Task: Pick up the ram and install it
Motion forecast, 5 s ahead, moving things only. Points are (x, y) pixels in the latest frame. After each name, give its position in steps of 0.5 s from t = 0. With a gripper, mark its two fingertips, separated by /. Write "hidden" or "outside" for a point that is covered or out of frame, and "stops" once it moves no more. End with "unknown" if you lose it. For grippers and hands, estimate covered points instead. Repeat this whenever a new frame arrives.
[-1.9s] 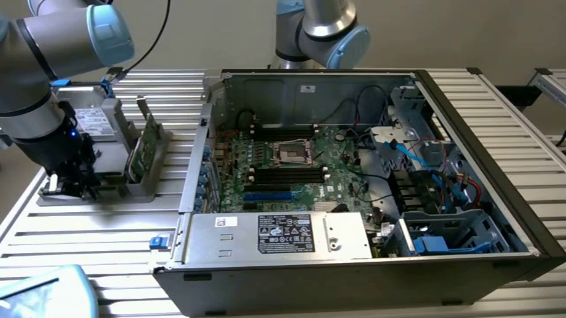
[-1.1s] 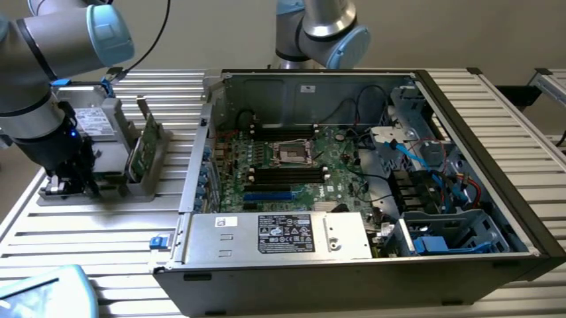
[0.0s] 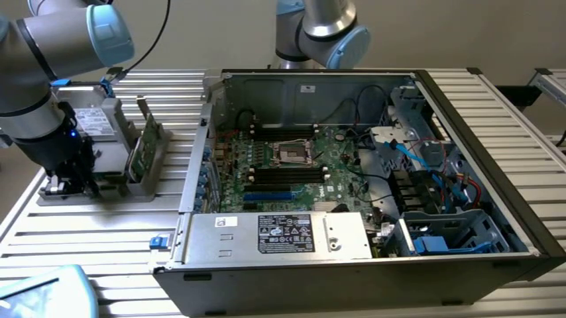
green RAM stick: (83, 183) (83, 183) (83, 183) (84, 182) (84, 181) (84, 181) (83, 180) (80, 179) (77, 178) (75, 177) (69, 173)
gripper: (91, 190)/(90, 192) (91, 190)/(90, 192) (92, 189)/(91, 191) (93, 189)/(92, 191) (92, 188)/(91, 190) (91, 187)/(90, 189) (90, 185)/(89, 187) (88, 184)/(87, 186) (84, 181)/(83, 183) (80, 179)/(79, 181) (76, 172)/(75, 174)

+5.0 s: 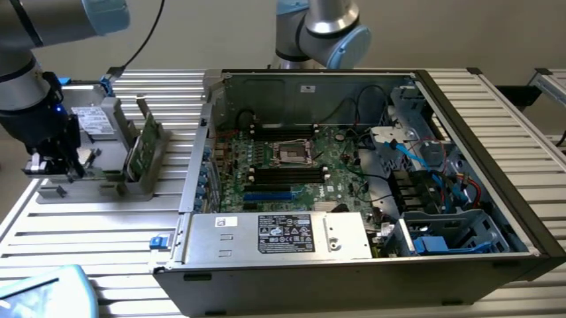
green RAM stick: (69, 173) (64, 164) (63, 155) (63, 145) (64, 135) (65, 125) (70, 114) (78, 103) (89, 95) (100, 86) (114, 80)
gripper: (76, 172)/(75, 174) (76, 164)/(75, 166) (77, 155)/(76, 157) (77, 145)/(76, 147) (80, 135)/(79, 137) (82, 125)/(81, 127) (87, 114)/(86, 117) (96, 104)/(95, 107) (106, 95)/(105, 97) (118, 86)/(117, 88) (132, 80)/(131, 82)

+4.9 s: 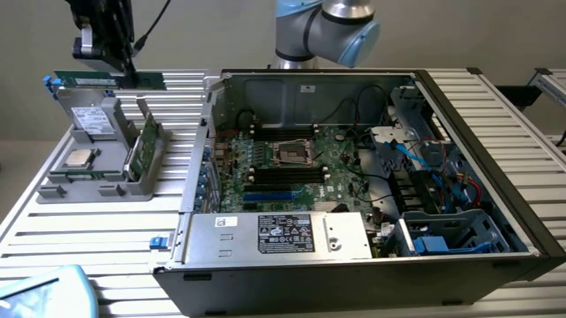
green RAM stick: (111, 80) (127, 80) (142, 79) (157, 79) (170, 78) (182, 77) (199, 76) (216, 76) (233, 75) (246, 78) (260, 80)
gripper: (129, 81)/(128, 83) (145, 80)/(145, 82) (161, 81)/(161, 83) (174, 80)/(174, 82) (187, 78)/(186, 81) (198, 78)/(198, 81) (216, 77)/(215, 79) (233, 76)/(233, 78) (249, 77)/(249, 79) (267, 79)/(267, 82) (283, 82)/(283, 84)

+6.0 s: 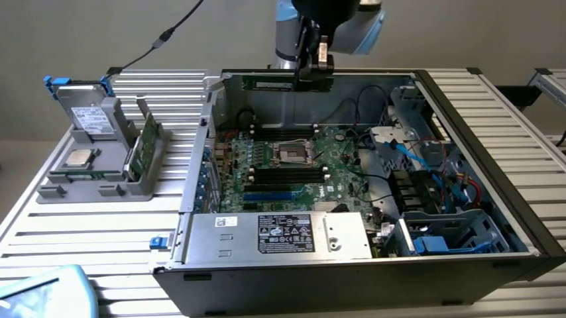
green RAM stick: (287, 84) (290, 85) (292, 87) (294, 85) (294, 82) (295, 84) (295, 85) (295, 85) (295, 86) (295, 90) (294, 95)
gripper: (300, 84)/(301, 87) (302, 89)/(302, 91) (307, 90)/(307, 92) (306, 86)/(306, 88) (307, 84)/(307, 86) (307, 85)/(307, 87) (307, 85)/(307, 87) (307, 85)/(307, 87) (307, 86)/(307, 87) (306, 90)/(307, 92) (306, 95)/(306, 97)

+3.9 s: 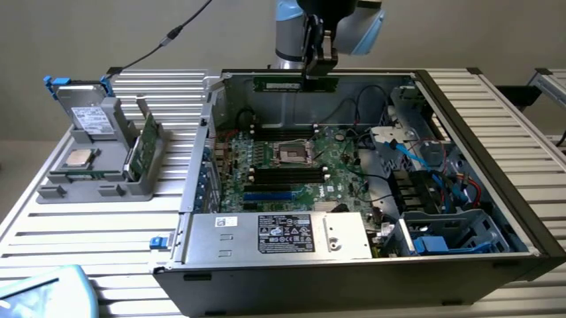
green RAM stick: (295, 85) (295, 89) (294, 94) (294, 99) (293, 105) (292, 112) (291, 118) (291, 126) (291, 133) (292, 136) (293, 140)
gripper: (307, 85)/(307, 87) (306, 89)/(307, 91) (306, 94)/(306, 96) (305, 99)/(306, 101) (305, 105)/(305, 107) (303, 112)/(304, 113) (302, 118)/(303, 120) (303, 127)/(303, 129) (303, 134)/(304, 136) (303, 138)/(304, 140) (305, 141)/(305, 143)

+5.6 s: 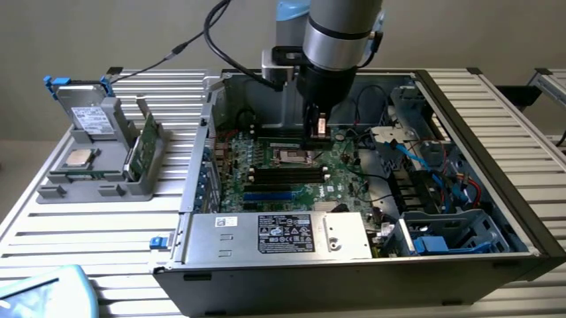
green RAM stick: (295, 144) (295, 145) (293, 144) (292, 145) (291, 148) (289, 151) (287, 155) (287, 158) stops
gripper: (306, 145)/(307, 147) (305, 146)/(306, 148) (304, 145)/(304, 147) (303, 146)/(303, 148) (301, 149)/(301, 151) (299, 152)/(299, 154) (296, 156)/(297, 157) (296, 159)/(296, 161) stops

